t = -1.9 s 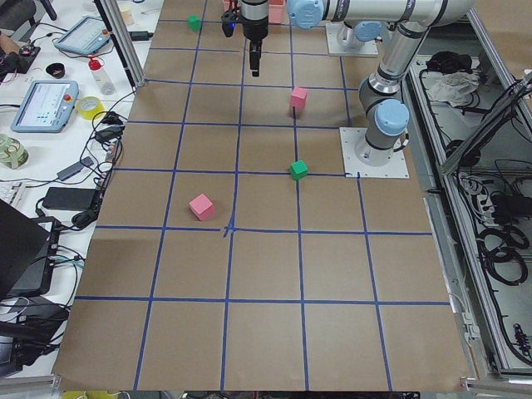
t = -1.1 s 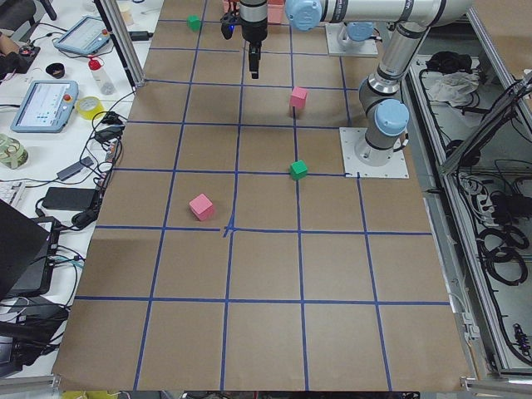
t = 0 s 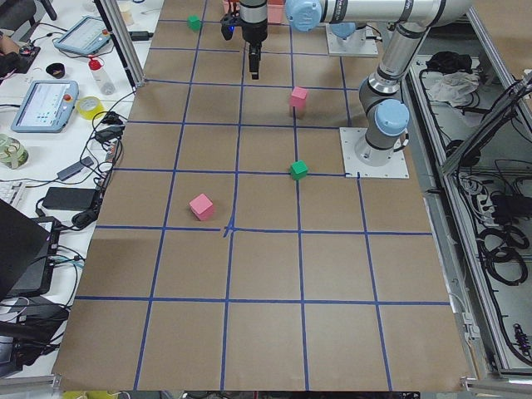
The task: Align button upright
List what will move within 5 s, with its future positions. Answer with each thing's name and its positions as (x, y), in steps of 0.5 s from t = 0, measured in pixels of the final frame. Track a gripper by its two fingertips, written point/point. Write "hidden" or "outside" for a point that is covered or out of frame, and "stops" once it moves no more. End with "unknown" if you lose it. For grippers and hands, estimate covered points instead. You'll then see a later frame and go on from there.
robot's right gripper: outside (259, 1)/outside (259, 3)/outside (258, 4)/outside (255, 8)/outside (254, 10)/(256, 0) (254, 11)/(255, 2) (253, 13)/(254, 4) (254, 12)/(254, 8) (252, 8)/(253, 4) outside

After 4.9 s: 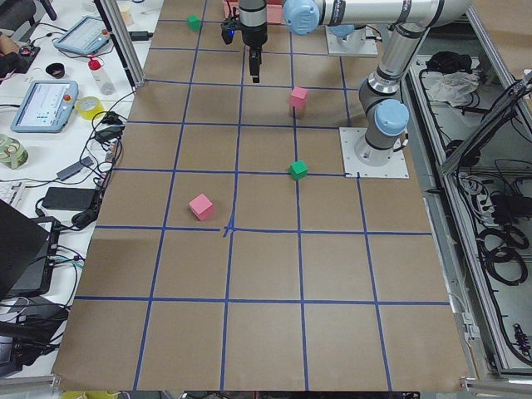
robot's right gripper: outside outside (243, 29)/(244, 24) (245, 70)/(245, 65) (241, 85)/(242, 79) (240, 88)/(240, 83) (242, 89)/(242, 84) (242, 90)/(242, 85) (242, 91)/(243, 83) (241, 65)/(240, 53) (257, 9)/outside

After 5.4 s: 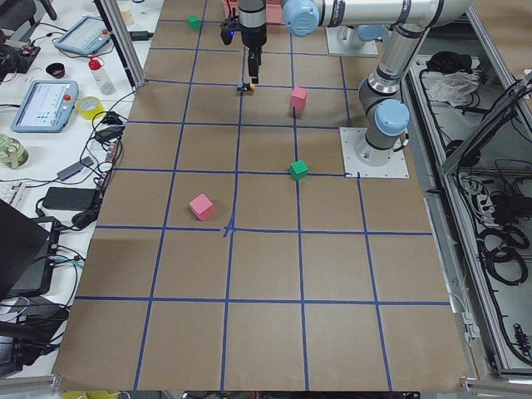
robot's left gripper: (256, 84)/(258, 67) (255, 84)/(257, 67) (254, 83)/(257, 66) (254, 85)/(257, 68) (246, 91)/(249, 74) (239, 79)/(242, 63) (246, 77)/(248, 62) (254, 81)/(254, 67) (252, 88)/(253, 74) (250, 92)/(252, 78) (248, 93)/(249, 79)

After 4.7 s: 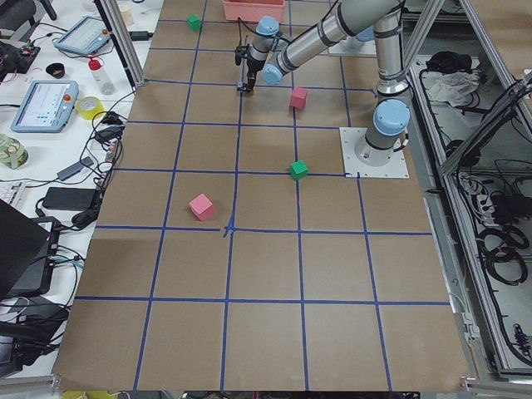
yellow-capped push button: (245, 86) (245, 86) (245, 86) (244, 83) (242, 77) (240, 72) hidden hidden hidden (256, 74) hidden
robot's left gripper: (248, 92)/(249, 78) (248, 93)/(249, 79) (249, 91)/(249, 85) (249, 86)/(249, 81) (251, 74)/(248, 69) (249, 67)/(243, 63) (257, 66)/(250, 64) (259, 71)/(252, 70) (260, 73)/(253, 72) stops

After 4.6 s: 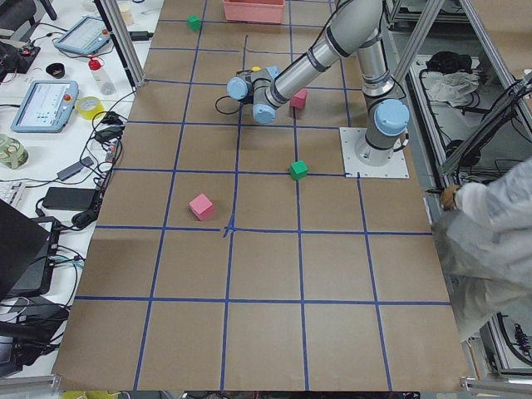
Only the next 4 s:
robot's left gripper: (261, 75)/(254, 74) (261, 76)/(255, 75) (262, 76)/(256, 75) (266, 76)/(252, 75) (264, 90)/(246, 87) (247, 104)/(230, 95) (225, 94)/(217, 77) (225, 73)/(225, 54) (237, 65)/(241, 48)

